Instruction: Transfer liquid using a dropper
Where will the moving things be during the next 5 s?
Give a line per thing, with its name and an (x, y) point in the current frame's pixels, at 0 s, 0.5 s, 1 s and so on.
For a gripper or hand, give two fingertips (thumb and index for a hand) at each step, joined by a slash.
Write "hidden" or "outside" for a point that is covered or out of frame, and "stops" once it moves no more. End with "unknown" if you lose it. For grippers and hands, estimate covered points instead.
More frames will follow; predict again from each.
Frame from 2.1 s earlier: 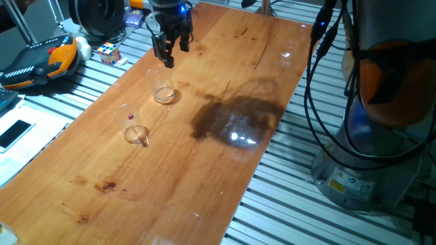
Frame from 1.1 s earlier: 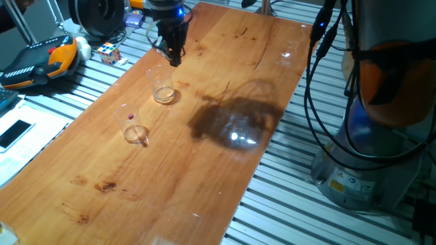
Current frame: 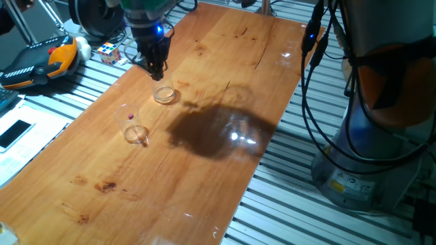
gripper: (157, 77)/(157, 77) (154, 83)/(154, 83) (151, 87)/(151, 87) (146, 95)/(146, 95) (145, 98)/(145, 98) (145, 98)/(145, 98) (145, 98)/(145, 98) (141, 100)/(141, 100) (138, 102)/(138, 102) (133, 105)/(135, 104) (129, 110)/(134, 107)

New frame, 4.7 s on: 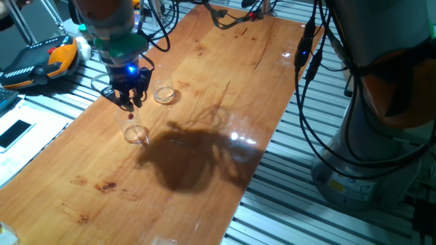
gripper: (131, 107)/(135, 104) (128, 113)/(133, 110) (126, 116)/(135, 111) (127, 120)/(136, 115) stops

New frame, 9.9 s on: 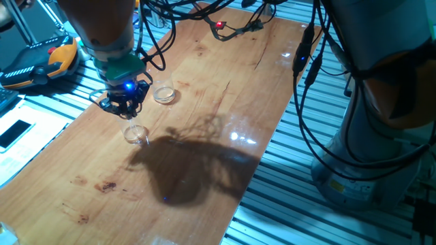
glass dropper with red bulb: (134, 124) (131, 122) (129, 116) (128, 110) (130, 108) (131, 108) (130, 102) (132, 87) (137, 73) (143, 66) (145, 64)
gripper: (129, 115)/(130, 114) (129, 112)/(129, 112) (127, 105)/(128, 105) (128, 98)/(129, 98) (129, 98)/(130, 97) (129, 98)/(130, 97) (128, 96)/(129, 95) (129, 78)/(130, 78) (137, 64)/(137, 64) (143, 57)/(144, 56) (145, 56)/(145, 56)

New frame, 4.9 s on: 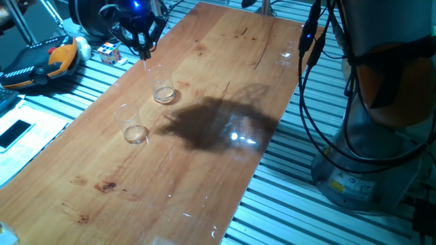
glass dropper with red bulb: (145, 65) (146, 61) (153, 51) (151, 60) (151, 66) (153, 71) (155, 75) (156, 79) stops
human hand: outside (29, 6)/(31, 2) (29, 6)/(31, 2) (35, 8)/(37, 3) (37, 10)/(40, 5) (39, 12)/(42, 7) (40, 14)/(42, 9) stops
gripper: (145, 56)/(145, 56) (145, 53)/(146, 53) (151, 43)/(152, 43) (150, 52)/(150, 52) (150, 57)/(151, 57) (152, 62)/(153, 62) (153, 67)/(154, 67) (154, 70)/(155, 70) stops

